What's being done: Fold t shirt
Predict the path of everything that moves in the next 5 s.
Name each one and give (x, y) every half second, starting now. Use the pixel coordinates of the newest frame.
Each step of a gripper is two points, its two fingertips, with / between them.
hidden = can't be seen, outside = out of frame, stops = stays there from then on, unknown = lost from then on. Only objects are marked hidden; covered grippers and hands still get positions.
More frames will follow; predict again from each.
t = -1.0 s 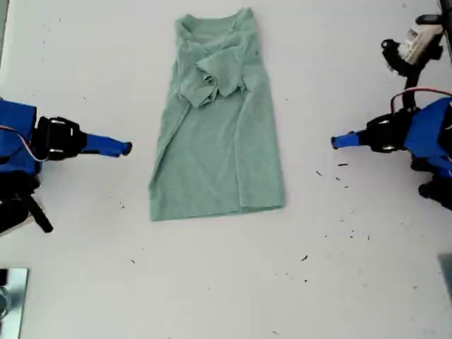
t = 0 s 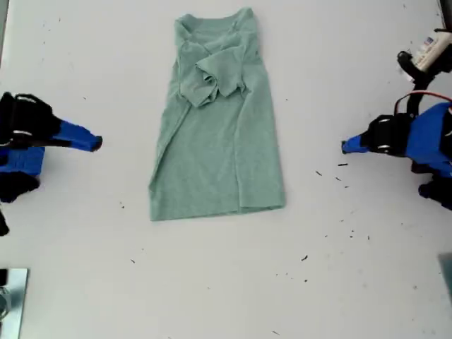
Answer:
green t-shirt: (218, 128) (218, 128) (218, 128) (217, 128) (211, 126) (206, 126) (218, 133) stops
robot's left gripper: (106, 150)/(107, 150) (136, 160)/(137, 160) (141, 173)/(163, 177) (162, 199)/(175, 202) (149, 198)/(149, 198) (171, 196)/(171, 196) (221, 218)/(222, 218) (211, 208)/(230, 215) (140, 176)/(145, 176) (115, 181)/(115, 181) (143, 184)/(143, 184)
robot's right gripper: (348, 148)/(346, 148) (349, 149)/(347, 149) (348, 151)/(347, 151) (348, 154)/(346, 154) (348, 157)/(346, 157) (348, 157)/(346, 157) (348, 162)/(346, 161) stops

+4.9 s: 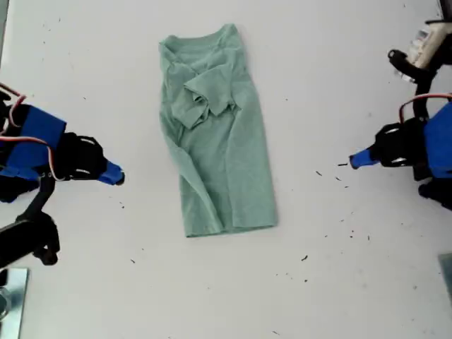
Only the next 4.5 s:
green t-shirt: (216, 134) (216, 134) (216, 134) (216, 134) (220, 145) (222, 145) (222, 130) (222, 115) stops
robot's left gripper: (124, 183)/(124, 183) (191, 212)/(199, 215) (189, 221)/(212, 229) (187, 235)/(203, 241) (195, 229)/(197, 230) (198, 273)/(199, 273) (199, 156)/(200, 156) (160, 62)/(178, 54) (110, 93)/(114, 86) (121, 172)/(126, 172)
robot's right gripper: (356, 162)/(355, 162) (302, 179)/(287, 184) (295, 191)/(260, 203) (285, 202)/(261, 211) (275, 209)/(274, 210) (272, 234)/(271, 235) (254, 121)/(253, 121) (267, 37)/(245, 35) (334, 102)/(322, 101) (347, 140)/(336, 138)

